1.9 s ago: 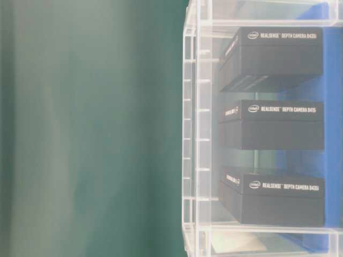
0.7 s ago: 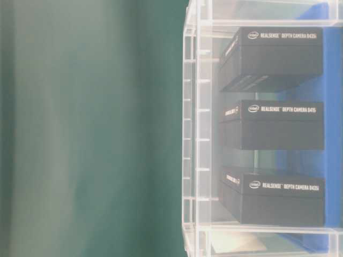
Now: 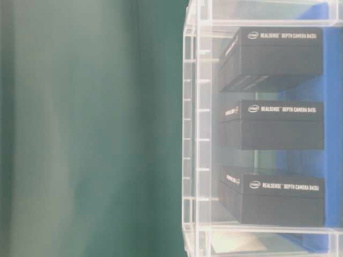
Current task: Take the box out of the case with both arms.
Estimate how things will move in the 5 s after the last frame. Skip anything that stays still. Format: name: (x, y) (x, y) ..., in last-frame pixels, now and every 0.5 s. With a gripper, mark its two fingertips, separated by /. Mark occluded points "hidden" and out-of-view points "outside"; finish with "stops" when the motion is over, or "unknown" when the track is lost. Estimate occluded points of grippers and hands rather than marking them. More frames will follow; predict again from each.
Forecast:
left gripper: outside outside outside outside outside outside outside (111, 254)/(114, 256) (126, 210)/(129, 248) (142, 176)/(146, 224) (150, 169)/(154, 216)
right gripper: outside outside outside outside outside outside outside (143, 41)/(148, 0) (150, 71)/(156, 26) (159, 94)/(163, 47) (159, 94)/(163, 48)

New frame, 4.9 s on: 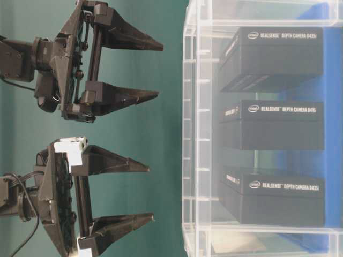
left gripper: (150, 169)/(154, 216) (152, 167)/(156, 214) (154, 167)/(158, 214) (155, 166)/(158, 213) (167, 166)/(170, 212) (197, 166)/(198, 213) (222, 166)/(223, 213) (236, 165)/(237, 213) (238, 164)/(240, 211) (240, 167)/(241, 211) (240, 171)/(241, 212)
right gripper: (159, 94)/(163, 48) (159, 94)/(163, 48) (159, 94)/(163, 48) (159, 94)/(163, 48) (173, 96)/(176, 50) (199, 94)/(202, 47) (222, 91)/(224, 44) (237, 91)/(240, 44) (238, 92)/(242, 46) (239, 90)/(242, 47) (240, 87)/(242, 46)

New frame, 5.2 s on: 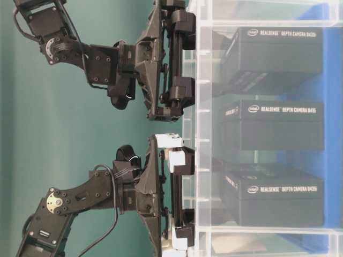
black RealSense D435i box: (271, 59) (248, 60) (175, 56) (105, 58) (89, 59) (74, 60) (60, 59) (47, 49) (35, 39) (24, 22) (21, 12)
black RealSense D435i box: (271, 195) (236, 192) (135, 190) (65, 204) (57, 204) (51, 204) (44, 204) (37, 207) (29, 210) (24, 223) (24, 240)
left gripper: (240, 171)/(241, 212) (206, 167)/(208, 208) (115, 164)/(119, 208) (50, 177)/(49, 222) (42, 177)/(41, 222) (37, 177)/(34, 221) (32, 177)/(29, 221) outside outside outside outside
right gripper: (240, 87)/(242, 46) (215, 89)/(217, 47) (142, 83)/(147, 39) (78, 84)/(83, 38) (64, 85)/(69, 39) (52, 87)/(56, 40) (41, 88)/(45, 41) outside outside outside outside

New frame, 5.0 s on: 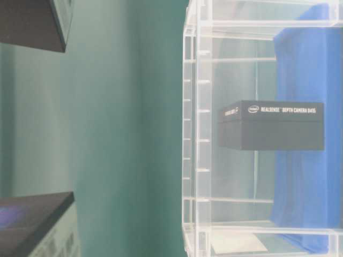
black RealSense D435i box: (21, 12) (24, 12) (26, 13) (28, 16) (37, 24) (142, 29) (250, 34) (309, 43) (320, 48) (329, 56) (332, 59)
black RealSense D435i box: (24, 241) (27, 241) (32, 238) (37, 236) (45, 225) (149, 237) (256, 249) (310, 250) (323, 243) (334, 243) (337, 229)
left gripper: outside outside outside outside outside outside (244, 256)/(241, 256) (307, 256)/(304, 256) (339, 242)/(338, 256) (342, 226)/(342, 256) (328, 211)/(330, 256)
right gripper: outside outside outside outside outside outside (242, 55)/(247, 0) (321, 58)/(322, 0) (342, 66)/(342, 0) (342, 69)/(342, 0) (333, 72)/(335, 0)

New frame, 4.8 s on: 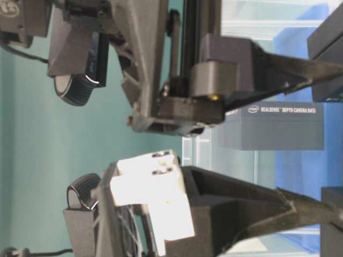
left gripper: (339, 214)/(340, 256) (312, 206)/(314, 256) (200, 207)/(200, 256) (113, 204)/(112, 256) (42, 202)/(40, 256) (44, 201)/(42, 256) outside outside outside outside outside
right gripper: (342, 70)/(342, 0) (317, 75)/(322, 0) (176, 51)/(182, 0) (108, 30)/(114, 0) (53, 14)/(59, 0) (52, 26)/(57, 0) outside outside outside outside outside

